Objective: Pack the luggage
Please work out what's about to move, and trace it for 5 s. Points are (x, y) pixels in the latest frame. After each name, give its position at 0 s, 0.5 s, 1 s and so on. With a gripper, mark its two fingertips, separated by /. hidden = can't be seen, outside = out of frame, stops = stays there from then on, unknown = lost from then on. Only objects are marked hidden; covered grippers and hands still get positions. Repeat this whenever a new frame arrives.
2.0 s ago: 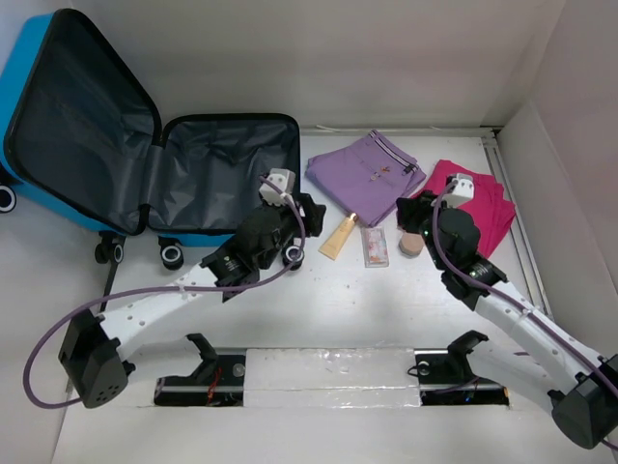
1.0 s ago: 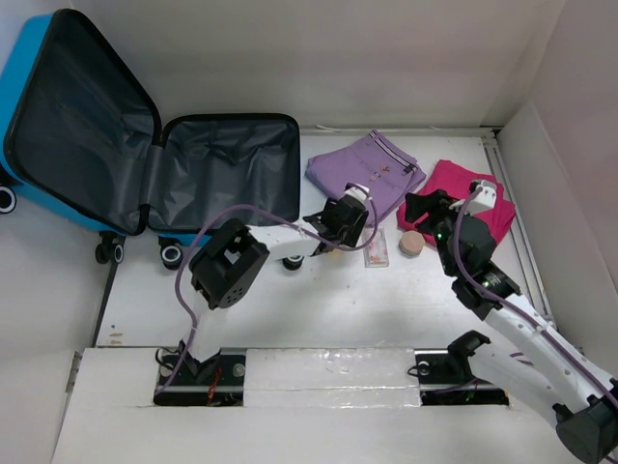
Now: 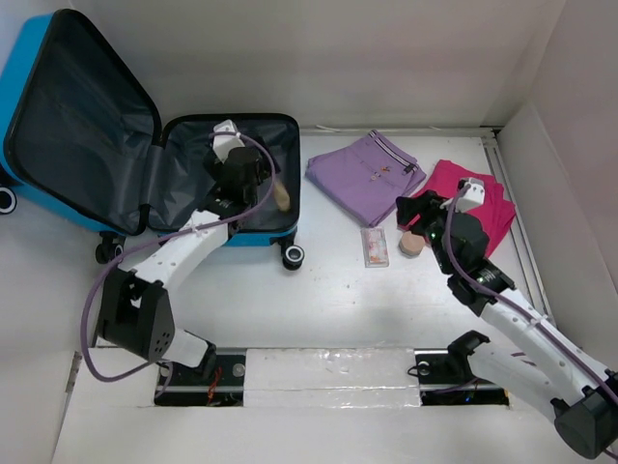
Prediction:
beige cosmetic tube: (276, 188) hidden (239, 187) stops
clear rectangular cosmetic case: (375, 246) (375, 246) (375, 246) hidden hidden (298, 211) (243, 204) (234, 216) stops
robot's left gripper: (236, 171)/(270, 156) (273, 194)/(306, 185) (288, 218)/(319, 217) (277, 215)/(307, 215) (269, 210)/(298, 210) (250, 205)/(277, 201) (255, 206)/(285, 200) (367, 230)/(399, 244) (401, 237)/(431, 255) (401, 236)/(419, 246) (323, 190)/(346, 191)
robot's right gripper: (400, 196)/(418, 201) (388, 208)/(400, 211) (362, 247)/(390, 251) (356, 246)/(375, 249) (349, 246)/(369, 248) (284, 198)/(303, 198) (292, 189)/(319, 189) (429, 178)/(456, 194) (425, 193)/(452, 207) (426, 194)/(453, 207) (419, 200)/(445, 210)

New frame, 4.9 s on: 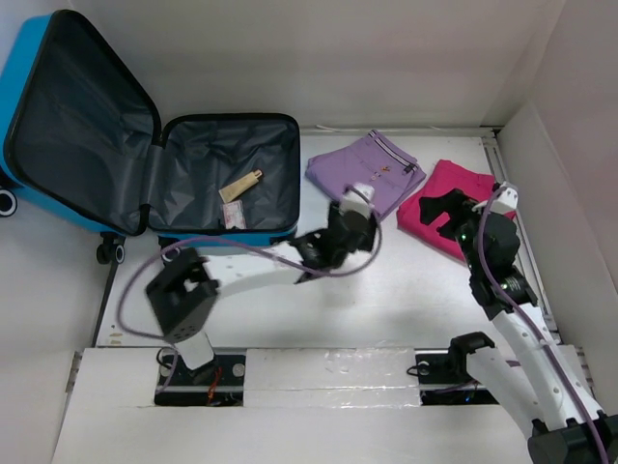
folded purple garment: (367, 177) (367, 177) (367, 177) (367, 177) (367, 177) (370, 174) (359, 157) (282, 143) (235, 166) (221, 174) (221, 174)
robot's left gripper: (347, 222)/(370, 228) (218, 191)/(235, 178) (220, 195)/(245, 172) (344, 188)/(373, 175) (335, 209)/(354, 191) (346, 194)/(348, 193) (339, 156)/(341, 154) (238, 135)/(240, 134) (177, 171)/(181, 168) (208, 135)/(236, 117) (376, 209)/(406, 208)
robot's right gripper: (423, 197)/(449, 208) (408, 205)/(434, 214) (407, 205)/(430, 213) (427, 204)/(436, 207) (425, 203)/(440, 210) (428, 203)/(443, 209) (427, 204)/(442, 210) (421, 206)/(437, 211) (421, 205)/(438, 211) (422, 212)/(433, 218) (470, 192)/(470, 192)

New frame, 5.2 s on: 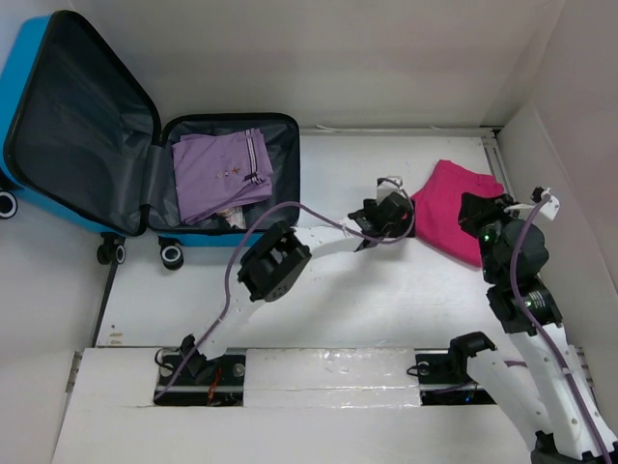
folded pink garment: (459, 210) (457, 210) (403, 204) (391, 199) (379, 193) (330, 170) (282, 146) (235, 167) stops
robot's left gripper: (382, 226)/(411, 227) (406, 219)/(409, 219) (332, 190)/(347, 186) (340, 203)/(362, 196) (350, 220)/(365, 212) (355, 203)/(357, 202) (257, 121)/(260, 121) (189, 174)/(191, 173) (131, 168)/(151, 150) (64, 213)/(78, 183) (52, 223)/(64, 198)
robot's right gripper: (466, 191)/(467, 192) (446, 200)/(450, 202) (431, 203)/(436, 205) (422, 206)/(432, 209) (422, 205)/(434, 209) (419, 205)/(430, 208) (414, 205)/(424, 207) (409, 209)/(419, 211) (398, 214)/(407, 215) (370, 230)/(375, 229) (350, 239)/(360, 235)

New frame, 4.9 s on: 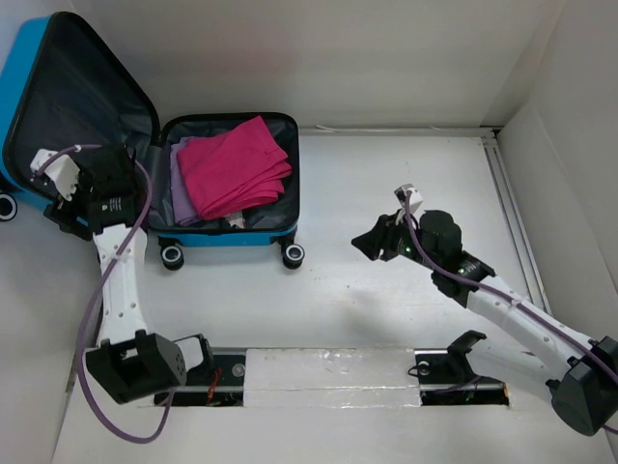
blue fish-print suitcase: (143, 151) (143, 151) (195, 157) (219, 167) (221, 168) (221, 168) (229, 168) (268, 178) (299, 192) (309, 199) (318, 206)
robot's left gripper: (61, 228)/(74, 202) (49, 202)/(52, 197) (135, 168)/(138, 165) (255, 222)/(293, 223) (222, 140)/(240, 131) (102, 125)/(110, 115) (136, 165)/(144, 157) (190, 183)/(197, 175) (217, 217)/(224, 209) (214, 234)/(232, 215) (220, 114)/(228, 105)
robot's right gripper: (352, 239)/(362, 235) (350, 238)/(360, 234) (355, 232)/(366, 229) (359, 229)/(372, 227) (360, 226)/(360, 226) (348, 212)/(348, 212) (356, 189)/(356, 189) (350, 173)/(350, 173) (381, 188)/(381, 188) (379, 131)/(380, 131) (404, 200)/(404, 200)

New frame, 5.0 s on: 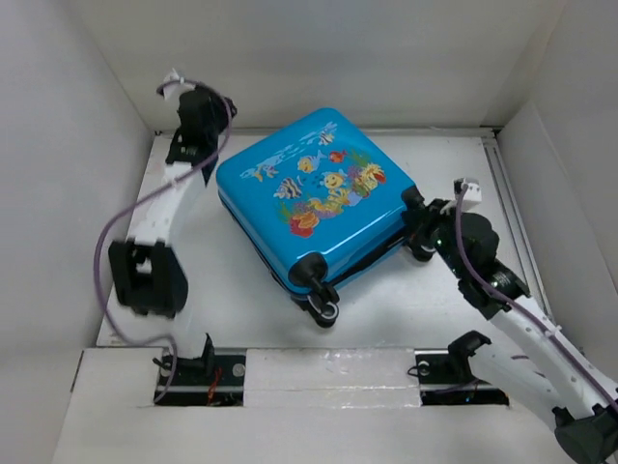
blue fish-print suitcase: (318, 206) (318, 204) (314, 190) (312, 186) (312, 187) (313, 187) (319, 188) stops
robot's left gripper: (219, 110)/(227, 101) (237, 166)/(244, 161) (222, 221)/(227, 214) (218, 228)/(225, 221) (201, 176)/(212, 154) (219, 149)/(233, 132) (221, 187)/(230, 171) (199, 163)/(208, 145) (326, 169)/(329, 169) (293, 269)/(296, 269) (275, 249)/(279, 247)
robot's right gripper: (404, 210)/(404, 210) (393, 244)/(393, 244) (386, 159)/(386, 159) (361, 137)/(368, 136) (363, 247)/(363, 247) (393, 240)/(393, 240) (406, 198)/(406, 198) (406, 196)/(414, 199) (393, 238)/(393, 238) (373, 249)/(379, 247) (370, 251)/(373, 249)

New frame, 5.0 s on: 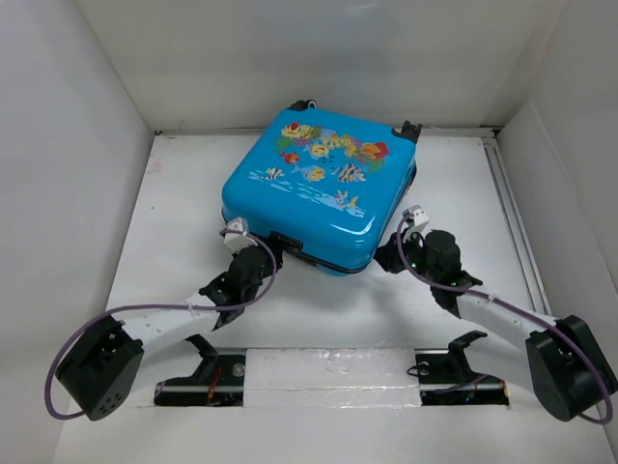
blue fish-print suitcase: (320, 188) (321, 186) (321, 182) (322, 182) (322, 182) (322, 182) (322, 182) (322, 182) (322, 182) (326, 180) (332, 176)
robot's left gripper: (275, 249)/(279, 247) (271, 239)/(278, 237) (255, 230)/(265, 225) (262, 241)/(271, 237) (287, 264)/(297, 262) (308, 258)/(318, 258) (308, 259)/(318, 258) (308, 258)/(317, 258) (307, 258)/(317, 257) (315, 256)/(324, 256) (327, 253)/(338, 253)
robot's right gripper: (370, 251)/(373, 249) (361, 257)/(367, 254) (367, 252)/(377, 248) (366, 252)/(374, 249) (363, 244)/(366, 243) (359, 252)/(359, 252) (365, 250)/(372, 247) (365, 243)/(371, 240) (363, 242)/(363, 242) (352, 266)/(352, 266) (338, 263)/(338, 263)

